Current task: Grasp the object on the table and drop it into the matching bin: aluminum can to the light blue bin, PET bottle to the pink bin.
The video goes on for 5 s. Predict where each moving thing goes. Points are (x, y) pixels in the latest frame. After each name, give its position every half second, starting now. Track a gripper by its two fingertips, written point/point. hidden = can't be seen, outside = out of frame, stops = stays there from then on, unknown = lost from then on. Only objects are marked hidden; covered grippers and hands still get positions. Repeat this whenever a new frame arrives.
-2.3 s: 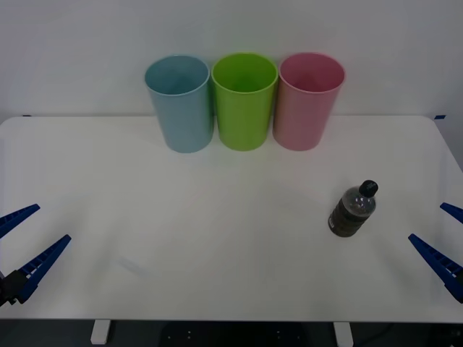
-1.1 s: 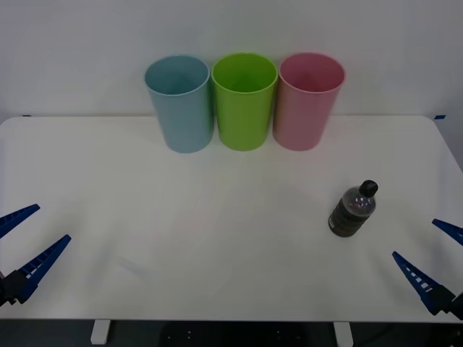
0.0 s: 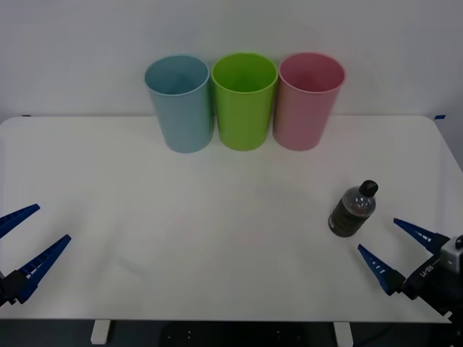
PET bottle with black cap: (353, 210) (353, 210) (353, 210) (353, 210) (352, 210) (358, 199) (365, 187) (372, 172) (372, 128) (372, 85) (363, 53)
robot's right gripper: (362, 246)/(394, 222) (347, 233)/(380, 211) (332, 222)/(366, 202) (324, 215)/(359, 196) (331, 212)/(354, 200) (341, 208)/(349, 204) (347, 196)/(355, 192) (356, 169)/(364, 166) (361, 133)/(369, 131) (354, 83)/(362, 81) (344, 52)/(353, 50)

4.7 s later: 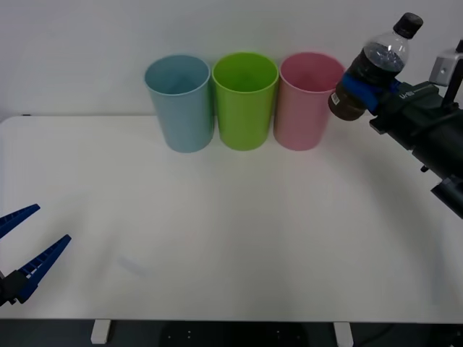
PET bottle with black cap: (373, 70) (358, 45) (341, 29) (329, 28) (317, 58) (305, 87) (297, 105) stops
robot's right gripper: (351, 70)/(359, 68) (341, 43)/(349, 41) (324, 29)/(332, 28) (317, 26)/(325, 25) (310, 26)/(336, 22) (308, 26)/(347, 20) (320, 45)/(359, 35) (332, 92)/(370, 76) (345, 145)/(380, 120) (360, 193)/(391, 164) (369, 222)/(400, 191)

